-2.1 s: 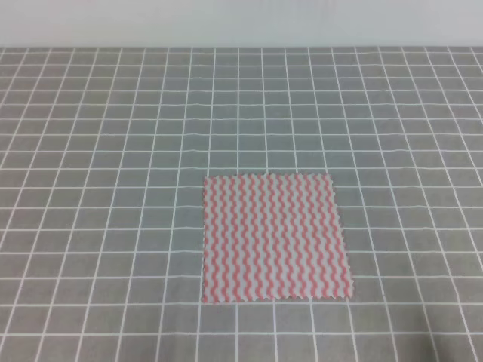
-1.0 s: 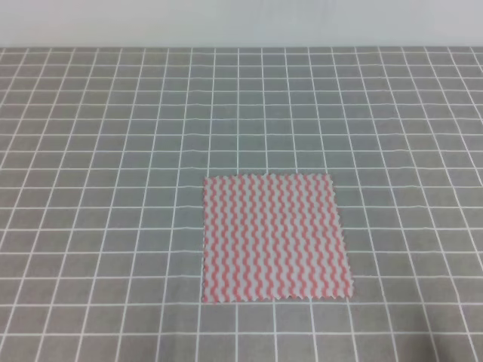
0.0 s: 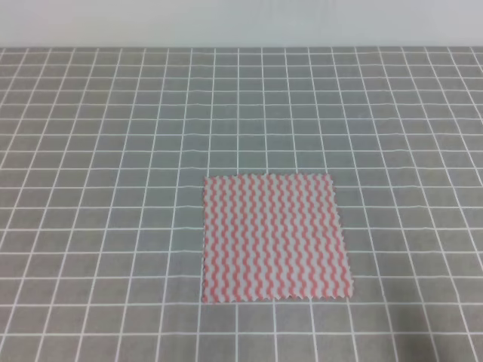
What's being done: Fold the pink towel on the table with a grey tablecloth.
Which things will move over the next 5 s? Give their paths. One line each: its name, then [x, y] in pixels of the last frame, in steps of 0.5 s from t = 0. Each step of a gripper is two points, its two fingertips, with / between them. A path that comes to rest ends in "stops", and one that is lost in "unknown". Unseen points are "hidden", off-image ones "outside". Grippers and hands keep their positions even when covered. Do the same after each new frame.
left gripper: outside outside [26, 256]/[33, 298] [126, 222]/[117, 260] [221, 229]/[212, 259] [222, 230]/[216, 259] [233, 240]/[230, 259] [240, 265]/[237, 278] [239, 281]/[236, 293] stops
right gripper: outside outside outside [459, 277]/[460, 285] [366, 276]/[365, 290] [338, 265]/[339, 283] [341, 262]/[342, 286] [339, 262]/[340, 288] [338, 262]/[339, 289] [333, 260]/[334, 288] [327, 259]/[329, 287]

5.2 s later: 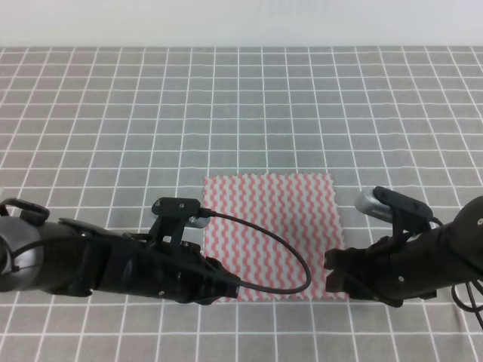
pink zigzag towel: [272, 238] [272, 238] [272, 238] [272, 238] [272, 238] [272, 236] [269, 232] [268, 228] [268, 225] stops
left gripper: [239, 281]/[236, 293] [239, 282]/[236, 294] [240, 282]/[236, 295] [240, 283]/[236, 295] [240, 283]/[236, 296] [240, 283]/[237, 296] [241, 284]/[237, 297] [239, 281]/[236, 293] [236, 274]/[236, 285] [232, 268]/[236, 277] [230, 275]/[234, 287]
right gripper: [325, 258]/[327, 287] [327, 263]/[331, 289] [326, 261]/[329, 288] [324, 257]/[328, 285] [326, 259]/[335, 287] [320, 247]/[329, 273] [315, 225]/[324, 248] [313, 213]/[323, 233] [309, 206]/[320, 226] [306, 200]/[317, 219] [306, 201]/[317, 220]

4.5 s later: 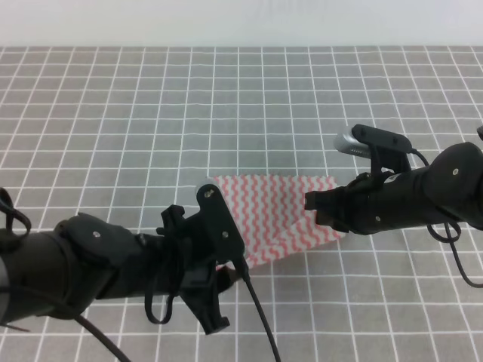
pink zigzag towel: [268, 222] [267, 223] [267, 223] [268, 222] [271, 217] [273, 214] [275, 210] [274, 207] stops
left gripper: [232, 268]/[236, 277] [230, 275]/[234, 287] [226, 281]/[230, 293] [221, 273]/[223, 281] [225, 245]/[227, 252] [227, 227]/[229, 233] [227, 212]/[229, 218] [227, 201]/[226, 207] [224, 199]/[223, 205] [221, 197]/[221, 204] [220, 195]/[220, 202]
right gripper: [306, 200]/[317, 219] [306, 201]/[317, 220] [306, 202]/[317, 220] [306, 202]/[317, 220] [306, 200]/[318, 218] [312, 193]/[324, 212] [316, 185]/[328, 206] [314, 174]/[325, 198] [311, 169]/[322, 193] stops

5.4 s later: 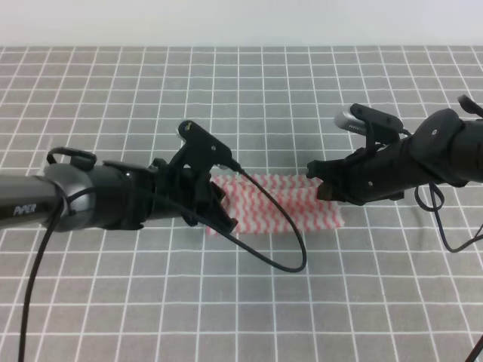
left gripper: [223, 192]/[222, 200] [222, 169]/[220, 179] [234, 149]/[231, 162] [251, 206]/[247, 215] [249, 200]/[244, 211] [248, 195]/[241, 206] [247, 192]/[241, 203] [245, 180]/[252, 202] [248, 208]/[253, 226] [247, 206]/[251, 224] [241, 178]/[240, 192]
right gripper: [308, 169]/[318, 195] [308, 169]/[318, 195] [309, 167]/[319, 192] [308, 157]/[317, 180] [296, 157]/[305, 180] [283, 157]/[293, 180] [291, 152]/[300, 176] [298, 154]/[311, 181] [300, 179]/[315, 213] [304, 183]/[321, 216] [305, 165]/[321, 198]

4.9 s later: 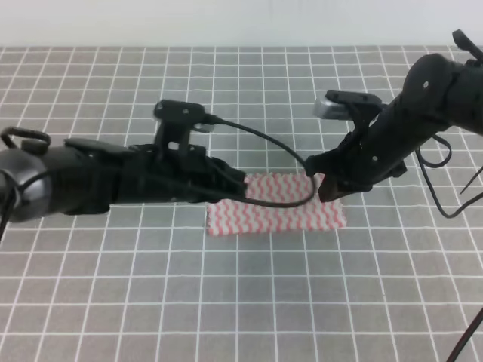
pink zigzag towel: [275, 203] [275, 203] [275, 203] [274, 203] [274, 203] [273, 201] [268, 200] [259, 201] [251, 202] [248, 202] [242, 203]
left gripper: [245, 176]/[246, 192] [235, 193]/[233, 203] [233, 200]/[232, 209] [232, 200]/[231, 209] [232, 200]/[231, 209] [232, 200]/[231, 209] [229, 199]/[229, 208] [224, 196]/[223, 205] [219, 196]/[218, 204] [217, 200]/[217, 208] [218, 200]/[217, 208]
right gripper: [306, 165]/[321, 198] [306, 161]/[320, 196] [310, 161]/[321, 197] [312, 163]/[321, 199] [311, 163]/[322, 199] [307, 157]/[322, 194] [294, 145]/[309, 183] [273, 143]/[286, 181] [254, 142]/[266, 180] [241, 145]/[252, 184] [218, 151]/[231, 186]

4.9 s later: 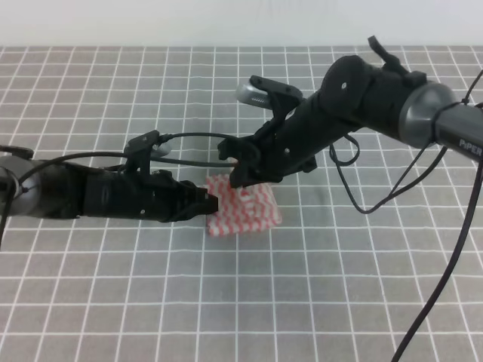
left gripper: [217, 200]/[217, 208] [219, 199]/[218, 208] [219, 199]/[219, 208] [220, 199]/[219, 208] [217, 196]/[216, 205] [202, 178]/[201, 187] [225, 172]/[224, 181] [230, 189]/[228, 199] [230, 188]/[227, 198] [229, 181]/[226, 190] [228, 173]/[226, 183]
right gripper: [220, 149]/[232, 185] [211, 156]/[225, 192] [211, 161]/[224, 195] [211, 165]/[224, 198] [210, 168]/[221, 200] [206, 163]/[212, 199] [228, 162]/[242, 199] [242, 164]/[260, 202] [245, 160]/[264, 198] [247, 155]/[265, 192] [248, 149]/[266, 186]

